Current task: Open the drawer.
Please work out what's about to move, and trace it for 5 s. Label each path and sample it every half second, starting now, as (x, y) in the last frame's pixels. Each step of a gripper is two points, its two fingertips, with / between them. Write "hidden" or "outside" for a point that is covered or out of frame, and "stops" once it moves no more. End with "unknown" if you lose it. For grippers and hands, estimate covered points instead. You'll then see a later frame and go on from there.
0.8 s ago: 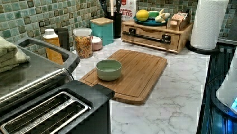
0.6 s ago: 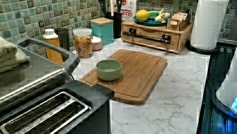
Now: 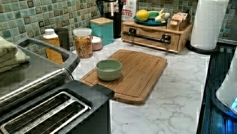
wooden drawer with black handle: (154, 34) (154, 34) (154, 34) (154, 34) (154, 34) (154, 34) (154, 34) (153, 35) (150, 37) (146, 40) (142, 43)
black robot gripper: (102, 16)/(120, 13) (113, 21)/(125, 17) (121, 25)/(133, 21) (130, 30)/(140, 24) (135, 38)/(144, 33) (137, 49)/(145, 43) (138, 51)/(146, 45) (134, 53)/(144, 47) (129, 56)/(139, 50) (123, 58)/(134, 53) (117, 61)/(129, 56)

